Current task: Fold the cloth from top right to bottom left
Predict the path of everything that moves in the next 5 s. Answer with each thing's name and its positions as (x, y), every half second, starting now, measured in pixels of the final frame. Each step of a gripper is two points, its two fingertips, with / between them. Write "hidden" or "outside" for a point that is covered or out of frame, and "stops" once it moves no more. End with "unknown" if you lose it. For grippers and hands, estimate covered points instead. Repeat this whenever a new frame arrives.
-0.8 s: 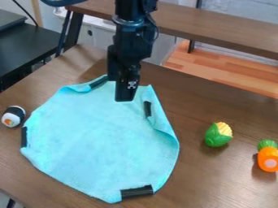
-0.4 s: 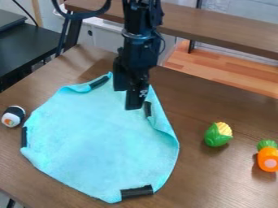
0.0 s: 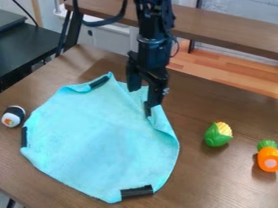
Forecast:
turquoise cloth with black tape: (100, 139) (100, 139) (100, 139) (100, 139) (100, 139) (100, 139) (100, 139) (100, 139) (98, 139) (94, 139) (89, 139)
black robot gripper: (133, 91)/(153, 106) (138, 93)/(162, 104) (139, 97)/(166, 104) (135, 101)/(162, 108) (132, 104)/(159, 112) (130, 106)/(156, 114) (135, 109)/(153, 115) (141, 112)/(151, 115) (142, 107)/(146, 109) (118, 103)/(122, 105) (92, 102)/(96, 103)

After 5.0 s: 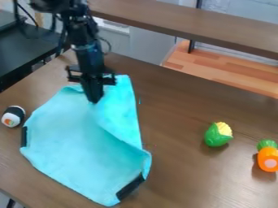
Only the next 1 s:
turquoise cloth with black tape: (89, 139) (80, 138) (71, 137)
black robot gripper: (92, 102)/(96, 103) (61, 105)/(65, 107) (30, 109)/(35, 110)

